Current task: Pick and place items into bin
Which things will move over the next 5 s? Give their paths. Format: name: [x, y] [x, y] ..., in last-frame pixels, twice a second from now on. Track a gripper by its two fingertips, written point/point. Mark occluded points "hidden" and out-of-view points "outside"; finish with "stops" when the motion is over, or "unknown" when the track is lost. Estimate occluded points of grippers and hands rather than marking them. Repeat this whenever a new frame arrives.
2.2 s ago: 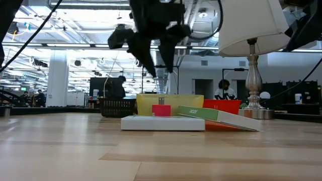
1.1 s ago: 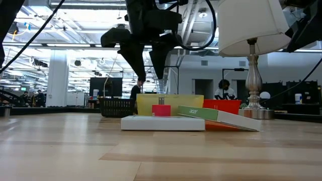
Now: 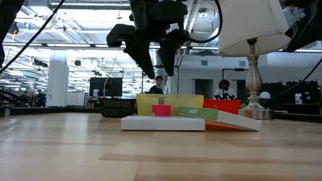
robot's left gripper: [170, 76]/[152, 78] [170, 92]/[151, 94] [169, 93]/[150, 95] [170, 93]/[152, 95] [170, 93]/[152, 95] [171, 93]/[152, 95] [170, 98]/[152, 99] [170, 98]/[152, 99] [169, 104]/[150, 105] stops

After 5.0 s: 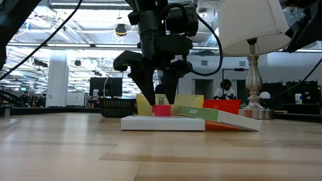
pink binder clip: [161, 109] [160, 109] [160, 109] [150, 106] [133, 102] [114, 95] [120, 77] [123, 78] [121, 93] [120, 100] hidden
robot's left gripper: [170, 104]/[153, 105] [167, 114]/[150, 113] [166, 114]/[151, 113] [163, 111]/[152, 110] [147, 102]/[136, 101] [114, 97]/[103, 94] [119, 75]/[110, 74] [130, 72]/[127, 71] [129, 73]/[127, 71] [128, 73]/[126, 71] [116, 72]/[113, 68]
robot's right gripper: [299, 45]/[290, 52] [299, 52]/[290, 57] [299, 60]/[290, 63] stops

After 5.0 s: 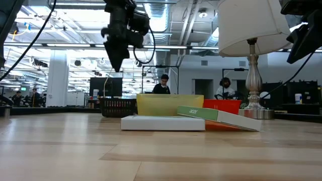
robot's left gripper: [116, 72]/[113, 68] [135, 20]/[134, 12] [130, 3]/outside [110, 12]/[110, 4] [108, 19]/[106, 11] [101, 30]/[98, 24] [99, 26]/[95, 19] [97, 29]/[93, 22] [94, 33]/[92, 26] stops
robot's right gripper: [298, 58]/[290, 63] [288, 36]/[280, 45] outside/[267, 11] [249, 20]/[245, 32] [242, 45]/[237, 59] [233, 43]/[227, 50] [219, 62]/[217, 67] [229, 75]/[228, 76] [288, 45]/[269, 64] [244, 24]/[237, 54] outside

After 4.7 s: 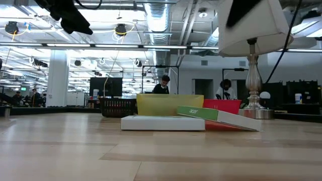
green and white Acer box: [219, 118] [219, 118] [219, 118] [219, 118] [219, 118] [219, 118] [219, 118] [219, 118] [219, 118] [216, 118] [212, 118]
flat white box: [163, 123] [163, 123] [163, 123] [163, 123] [163, 123] [163, 123] [163, 123] [163, 123] [163, 123] [158, 123] [156, 123]
robot's right gripper: [230, 29]/[228, 35] [255, 18]/[252, 14] [254, 71]/[252, 59] [223, 64]/[225, 68] [220, 66]/[222, 71] [240, 91]/[237, 84] [229, 99]/[225, 87] [232, 108]/[224, 95] [238, 128]/[230, 112] [228, 127]/[223, 113] [222, 126]/[217, 113]

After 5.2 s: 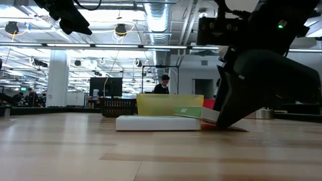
green and white Acer box: [212, 118] [211, 118] [213, 120] [214, 120] [212, 119] [211, 119] [210, 120] [210, 121] [210, 122] [207, 122] [189, 122]
flat white box: [158, 123] [156, 122] [150, 122] [148, 122] [147, 122] [146, 122] [144, 122] [141, 123] [141, 123] [141, 123] [120, 123]
robot's right gripper: [219, 126]/[216, 113] [217, 124]/[216, 117] [215, 120]/[215, 119] [215, 120]/[215, 120] [215, 121]/[215, 120] [214, 123]/[214, 119] [209, 124]/[209, 117] [214, 117]/[214, 111] [203, 125]/[203, 118] [203, 139]/[203, 132] [184, 144]/[184, 144]

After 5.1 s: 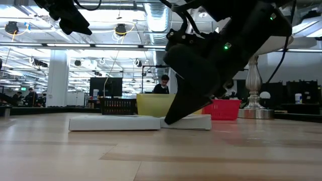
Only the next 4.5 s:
green and white Acer box: [184, 122] [239, 121] [246, 92] [236, 71] [235, 70] [226, 86] [221, 95] [220, 97] [219, 97] [220, 108]
robot's right gripper: [183, 146]/[184, 146] [219, 125]/[219, 125] [229, 92]/[229, 92] [220, 74]/[220, 74] [223, 70]/[223, 70] [220, 89]/[220, 89] [211, 96]/[211, 96] [211, 97]/[211, 97] [210, 97]/[210, 97] [212, 99]/[211, 97]

